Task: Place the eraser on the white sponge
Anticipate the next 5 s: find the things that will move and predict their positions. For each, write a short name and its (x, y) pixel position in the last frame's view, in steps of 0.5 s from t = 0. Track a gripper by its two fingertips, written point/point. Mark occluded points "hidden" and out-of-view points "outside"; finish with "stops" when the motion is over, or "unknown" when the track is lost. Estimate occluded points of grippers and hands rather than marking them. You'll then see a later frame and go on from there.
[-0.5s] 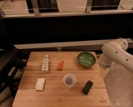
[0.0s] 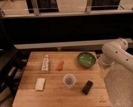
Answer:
robot's right gripper: (102, 77)/(99, 62) (102, 77)/(99, 62) (102, 77)/(99, 62) (102, 77)/(98, 63) (101, 81)/(96, 66) (101, 83)/(95, 69) (101, 85)/(93, 72) (101, 86)/(93, 73) (101, 87)/(92, 74) (101, 87)/(92, 75) (98, 88)/(88, 76)

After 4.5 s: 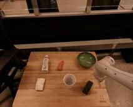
robot's right gripper: (101, 87)/(92, 75) (98, 88)/(88, 76) (96, 89)/(85, 79) (97, 89)/(85, 79) (97, 90)/(86, 79) (97, 90)/(86, 79) (97, 90)/(86, 80) (97, 91)/(86, 80) (97, 91)/(86, 81) (95, 90)/(88, 82) (92, 86)/(90, 85)

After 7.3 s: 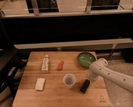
robot's right gripper: (90, 83)/(86, 80) (92, 86)/(83, 79) (93, 81)/(86, 76) (91, 74)/(87, 70) (96, 80)/(84, 72) (95, 82)/(83, 74) (96, 89)/(83, 82) (96, 89)/(82, 82) (96, 90)/(83, 83) (96, 91)/(83, 83) (96, 91)/(83, 84)

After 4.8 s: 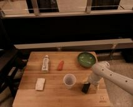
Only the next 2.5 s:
black eraser: (86, 86) (88, 87) (88, 86) (87, 82) (86, 80) (82, 77)
robot's right gripper: (96, 91)/(83, 84) (92, 90)/(84, 86) (89, 87)/(88, 86) (89, 81)/(88, 80) (88, 80)/(84, 78) (82, 77)/(81, 76)

